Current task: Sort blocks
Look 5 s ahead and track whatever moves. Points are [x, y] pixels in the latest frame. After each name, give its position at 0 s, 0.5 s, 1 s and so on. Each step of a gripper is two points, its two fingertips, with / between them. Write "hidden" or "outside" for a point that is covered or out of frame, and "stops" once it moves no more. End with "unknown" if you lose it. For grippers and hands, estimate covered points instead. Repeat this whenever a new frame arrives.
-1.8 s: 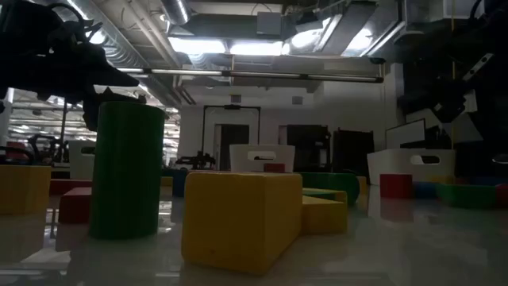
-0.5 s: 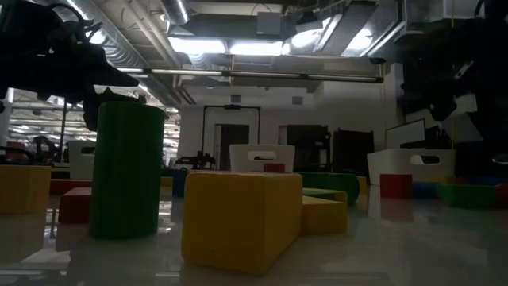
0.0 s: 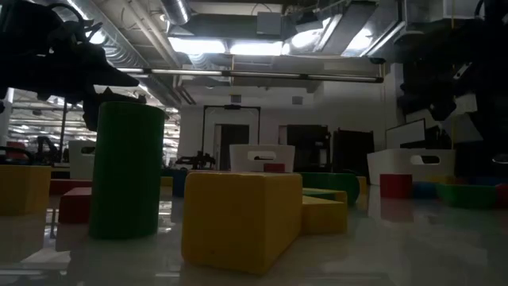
yellow rectangular block: [353, 186] [353, 186] [353, 186] [353, 186] [353, 186] [353, 186] [353, 186] [341, 159] [349, 126] [374, 100] hidden
robot's left gripper: [140, 105]/[137, 88] [140, 105]/[137, 88] [141, 106]/[138, 90] [141, 106]/[138, 90] [141, 105]/[138, 91] [141, 105]/[138, 91] [141, 105]/[138, 91] [141, 104]/[138, 91] [143, 97]/[139, 84] [144, 98]/[140, 84] [149, 56]/[142, 39]
robot's right gripper: [420, 51]/[400, 85] [400, 65]/[392, 93] [389, 45]/[382, 73] [357, 87]/[354, 101] [343, 139]/[340, 143] [351, 181]/[349, 177] [349, 188]/[348, 186] [349, 166]/[348, 165] [353, 105]/[352, 104] [384, 93]/[384, 92] [410, 122]/[410, 121]

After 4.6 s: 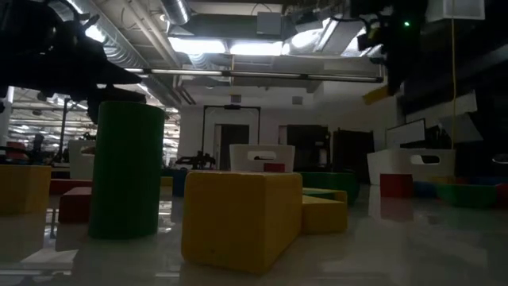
robot's left gripper: [144, 99]/[141, 84] [149, 50]/[141, 32] [168, 51]/[160, 33] [157, 95]/[157, 78] [143, 137]/[124, 134] [159, 147]/[134, 156] [158, 148]/[132, 157] [154, 161]/[127, 169] [151, 183]/[123, 190] [150, 189]/[125, 196] [170, 172]/[157, 179]
robot's right gripper: [391, 93]/[391, 92] [413, 132]/[413, 130] [420, 147]/[420, 142] [420, 148]/[421, 141] [420, 148]/[421, 141] [420, 148]/[420, 142] [420, 148]/[420, 142] [420, 148]/[420, 142] [419, 148]/[420, 142] [419, 145]/[419, 138] [391, 130]/[392, 131]

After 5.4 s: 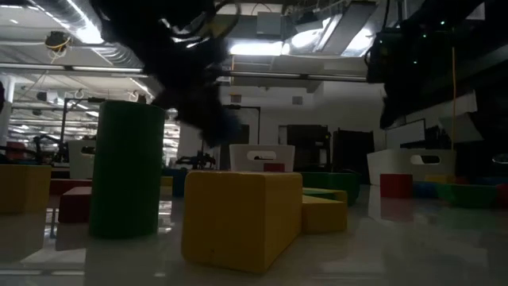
robot's left gripper: [233, 126]/[229, 132] [254, 102]/[258, 103] [264, 127]/[268, 129] [260, 130]/[267, 133] [261, 130]/[269, 132] [268, 125]/[275, 129] stops
robot's right gripper: [379, 119]/[379, 125] [374, 109]/[368, 117] [441, 128]/[442, 131] [460, 129]/[475, 126] [467, 132]/[487, 127] [486, 142]/outside [439, 163]/[458, 159] [471, 170]/[489, 163] [496, 187]/outside [494, 192]/outside [484, 193]/[498, 187]

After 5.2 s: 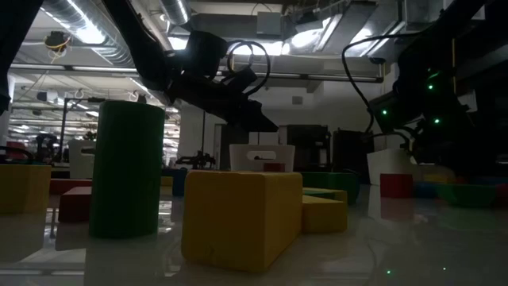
small yellow block: [439, 183] [438, 182] [433, 172] [411, 138] hidden hidden hidden hidden hidden hidden hidden
robot's left gripper: [268, 125]/[275, 129] [270, 115]/[277, 118] [261, 90]/[268, 90] [250, 88]/[257, 87] [247, 105]/[251, 102] [250, 99]/[252, 94] [226, 119]/[223, 113] [150, 143]/[135, 137] [117, 147]/[96, 138] [112, 169]/[87, 169] [100, 195]/[72, 200]
robot's right gripper: [484, 193]/[492, 189] [476, 188]/[483, 186] [429, 164]/[434, 164] [412, 132]/[416, 135] outside outside outside outside outside outside outside

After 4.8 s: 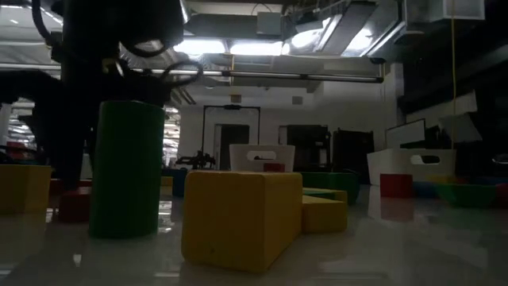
long red block: [73, 188] [73, 188] [71, 156] hidden hidden hidden hidden hidden hidden hidden hidden
red cylinder block: [396, 186] [396, 186] [396, 186] [396, 186] [396, 186] [396, 186] [396, 186] [396, 186] [396, 186] [394, 186] [370, 166]
robot's left gripper: [102, 186]/[75, 190] [94, 196]/[78, 199] [100, 155]/[90, 153] [13, 9]/outside outside outside outside outside outside outside outside
robot's right gripper: outside outside [443, 44]/[449, 62] [394, 75]/[406, 85] [390, 121]/[403, 123] [393, 146]/[408, 144] [387, 165]/[403, 160] [391, 178]/[407, 171] [388, 178]/[404, 172] [391, 180]/[402, 176] [367, 162]/[378, 159]

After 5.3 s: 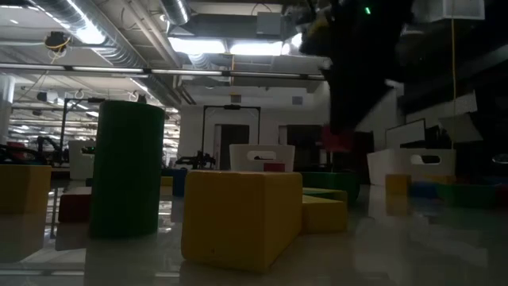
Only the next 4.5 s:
red cylinder block: [337, 138] [284, 65] [242, 7] hidden hidden hidden hidden hidden hidden hidden
robot's left gripper: outside [96, 23]/outside outside outside outside outside outside outside outside outside
robot's right gripper: [330, 124]/[341, 124] [278, 43]/[289, 51] outside outside outside stops

